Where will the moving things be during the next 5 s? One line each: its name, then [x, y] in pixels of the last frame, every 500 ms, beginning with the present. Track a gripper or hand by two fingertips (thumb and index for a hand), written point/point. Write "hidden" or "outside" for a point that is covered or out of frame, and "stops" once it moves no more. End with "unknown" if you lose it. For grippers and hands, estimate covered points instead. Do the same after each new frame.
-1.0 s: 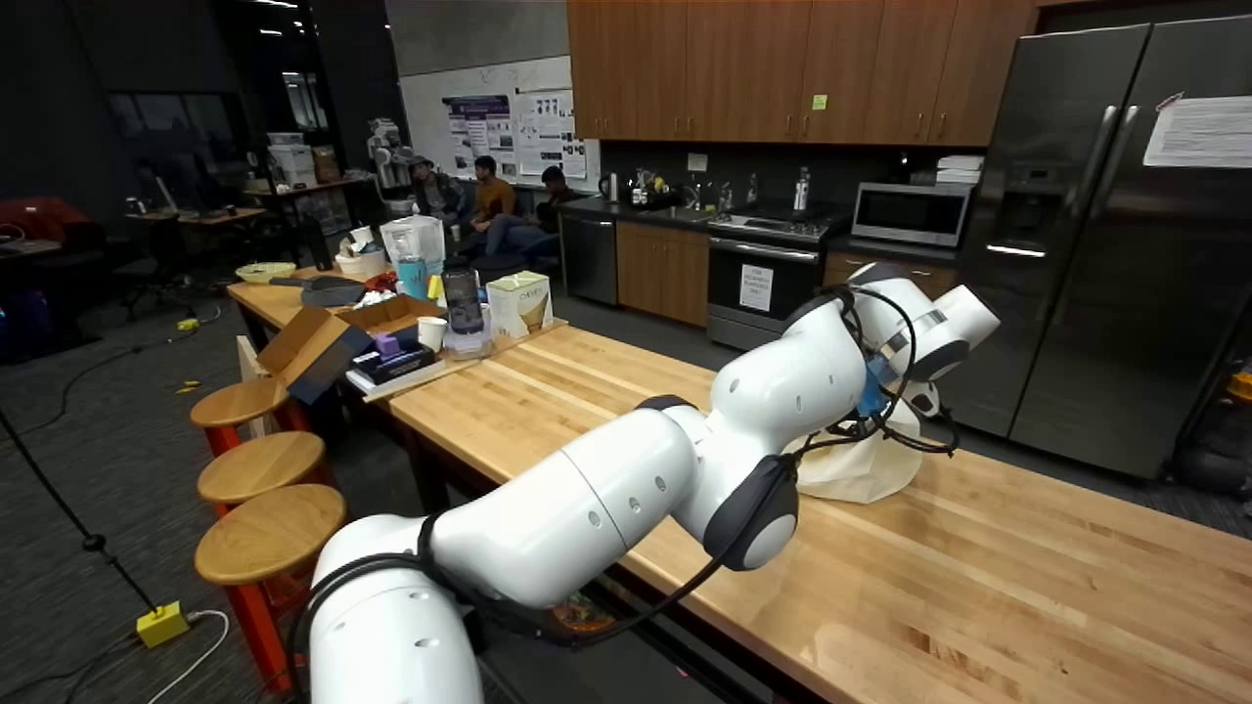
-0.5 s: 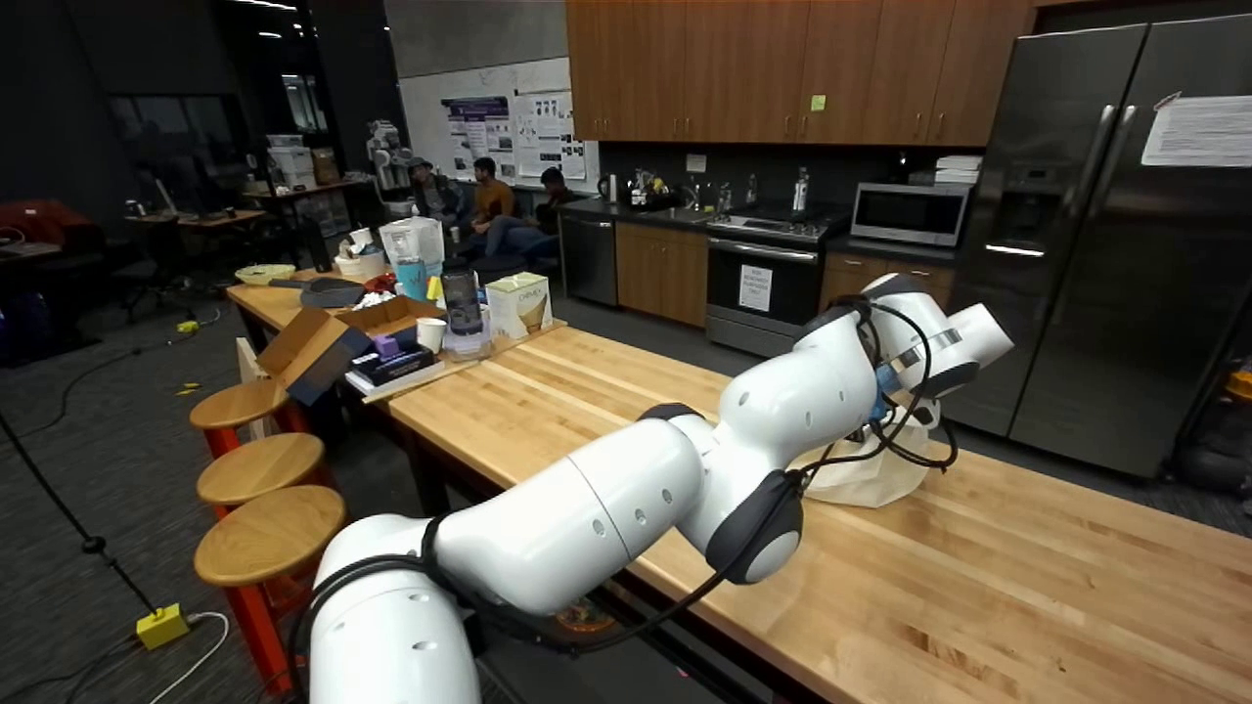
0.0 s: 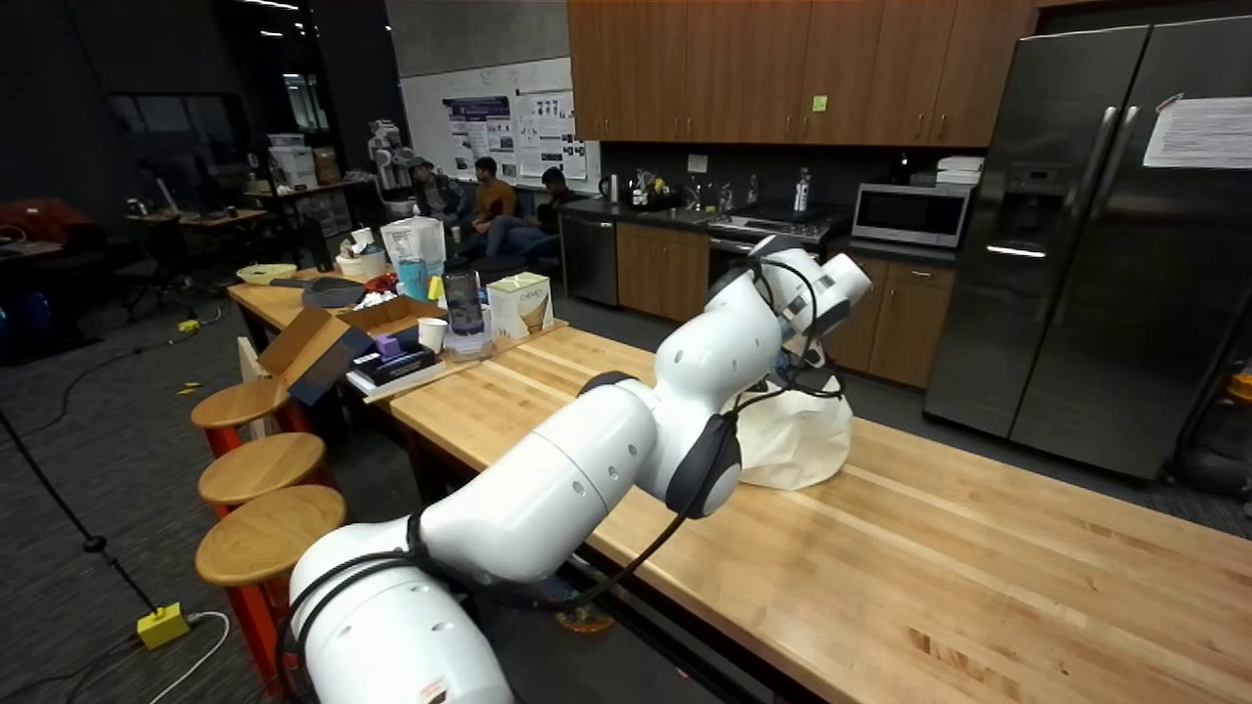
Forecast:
cream cloth bag: [779, 434] [722, 426] [669, 420] [626, 419] [593, 414] [581, 410] [603, 404] [652, 400] [695, 402] [723, 404] [737, 406]
gripper: [715, 393]/[714, 392] [652, 394]/[651, 393] [608, 409]/[606, 409] [565, 418]/[564, 418] [535, 420]/[534, 420] [523, 419]/[521, 419] [541, 411]/[540, 411] [605, 393]/[603, 393] [647, 396]/[646, 395] [677, 399]/[675, 398] [692, 409]/[691, 408]

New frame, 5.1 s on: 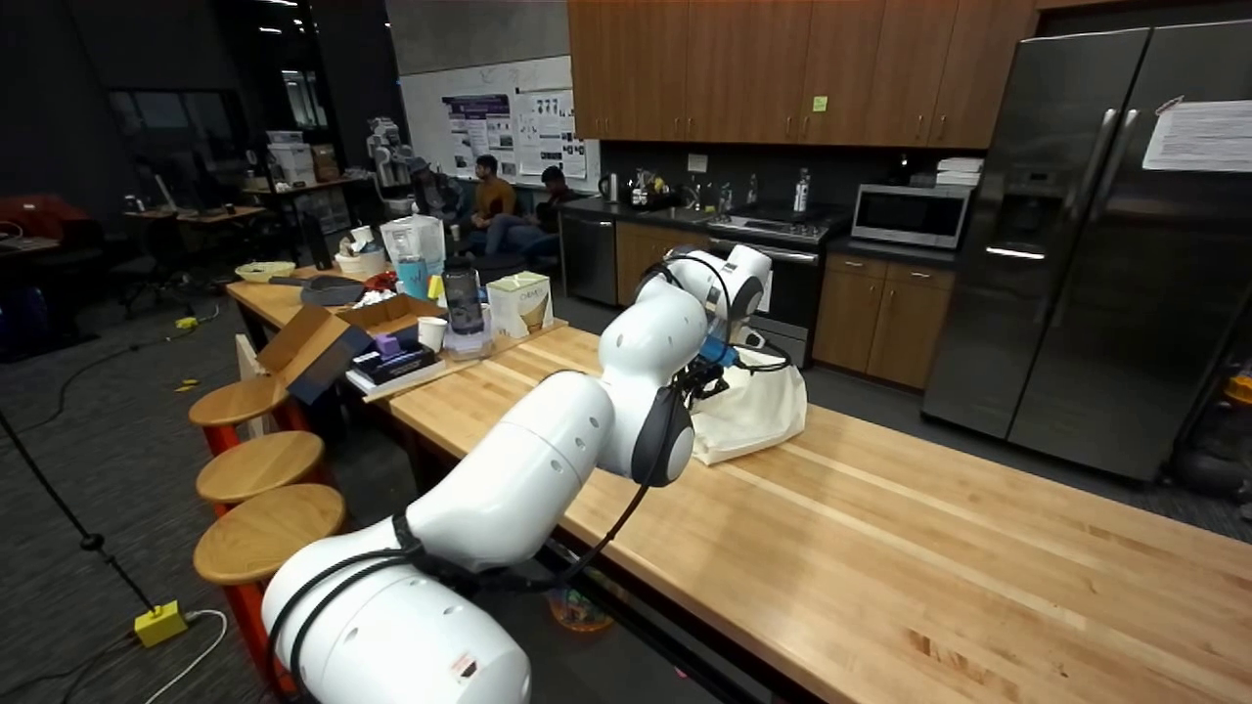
cream cloth bag: [739, 407] [709, 409] [679, 411] stops
hand on the left: outside outside outside outside outside outside outside [992, 344]/[996, 358] outside outside [651, 293]/[655, 303]
hand on the right: outside outside outside outside outside outside outside [1174, 449]/[1188, 465] [908, 382]/[915, 396] [731, 352]/[739, 362] outside
gripper: [686, 409]/[684, 408] [647, 401]/[646, 400] [623, 388]/[622, 388] [615, 390]/[597, 388] [601, 363]/[565, 367] [586, 327]/[550, 335] [581, 296]/[544, 305] [579, 287]/[540, 296] [601, 294]/[562, 298] [635, 317]/[597, 318] [631, 334]/[594, 336]

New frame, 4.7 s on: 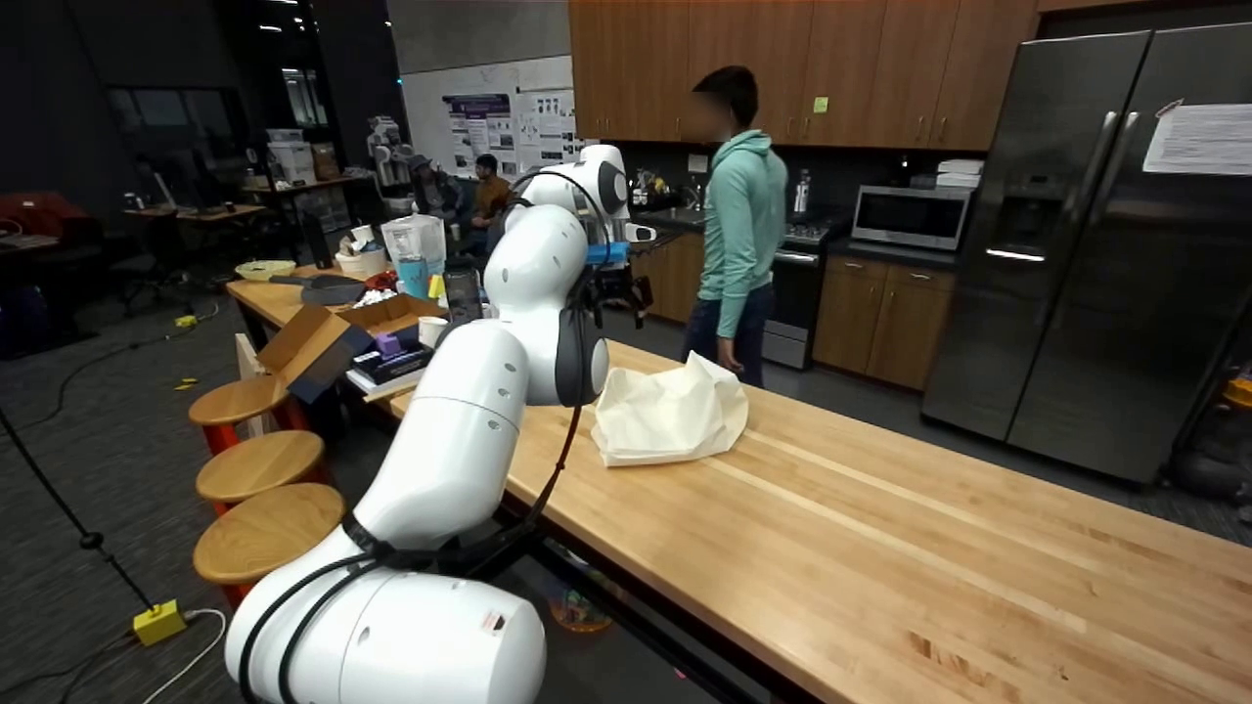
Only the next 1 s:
gripper: [638, 328]/[601, 328] [626, 332]/[588, 334] [612, 326]/[572, 333]

